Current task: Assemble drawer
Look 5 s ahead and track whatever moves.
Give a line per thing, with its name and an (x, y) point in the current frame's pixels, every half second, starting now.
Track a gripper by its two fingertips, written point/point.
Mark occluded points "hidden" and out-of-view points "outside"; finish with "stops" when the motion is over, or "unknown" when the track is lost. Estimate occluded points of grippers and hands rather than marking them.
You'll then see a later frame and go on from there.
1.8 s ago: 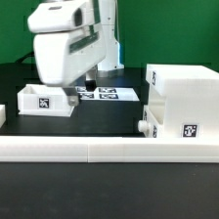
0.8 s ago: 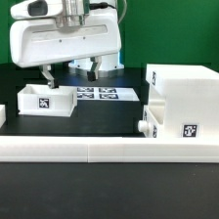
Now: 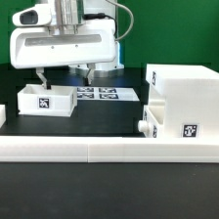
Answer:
small white drawer with knob: (48, 100) (48, 100) (48, 100) (49, 100) (57, 101) (69, 98) (87, 95) (94, 95) (99, 97) (104, 98) (112, 98)
gripper: (50, 89)/(82, 86) (53, 91)/(84, 88) (58, 104)/(89, 101) (61, 105)/(86, 103) (74, 104)/(76, 104) (84, 101)/(86, 101) (106, 93)/(108, 93) (107, 94)/(109, 93) (100, 94)/(101, 93) (97, 95)/(97, 94) (98, 95)/(98, 94)

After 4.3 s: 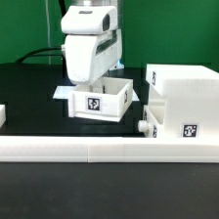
small white drawer with knob: (101, 98) (109, 98) (116, 98) (118, 99) (121, 101) (124, 102) (129, 103) (132, 103) (133, 103) (140, 103) (146, 103)
gripper: (99, 95)/(100, 94) (96, 95)/(96, 94) (100, 94)/(100, 94) (100, 96)/(100, 95) (105, 98)/(105, 97) (107, 98)/(106, 98) (110, 100)/(110, 100) (115, 100)/(114, 99) (115, 100)/(114, 99) (118, 99)/(117, 98) (127, 100)/(127, 99)

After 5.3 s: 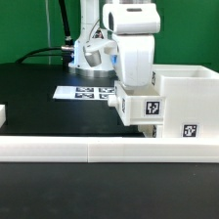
small white drawer with knob: (147, 103) (147, 103) (147, 103) (147, 103) (147, 103) (147, 103) (147, 103) (151, 103) (158, 102) (159, 102) (161, 102)
gripper: (126, 101)/(125, 99) (129, 96)/(123, 88) (115, 69)/(111, 62) (86, 99)/(85, 88) (98, 109)/(96, 97) (96, 114)/(92, 102) (92, 116)/(87, 103) (123, 113)/(118, 100) (126, 113)/(123, 100) (129, 114)/(124, 100) (128, 114)/(123, 100)

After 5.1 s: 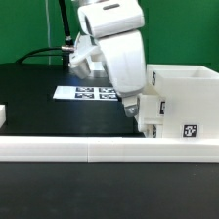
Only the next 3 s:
small white drawer with knob: (161, 102) (164, 103) (165, 103) (170, 103) (177, 102) (179, 102) (179, 103)
gripper: (130, 114)/(122, 101) (135, 114)/(124, 102) (136, 117)/(127, 104) (143, 118)/(134, 105) (145, 118)/(136, 106) (153, 118)/(144, 105) (102, 117)/(96, 105)

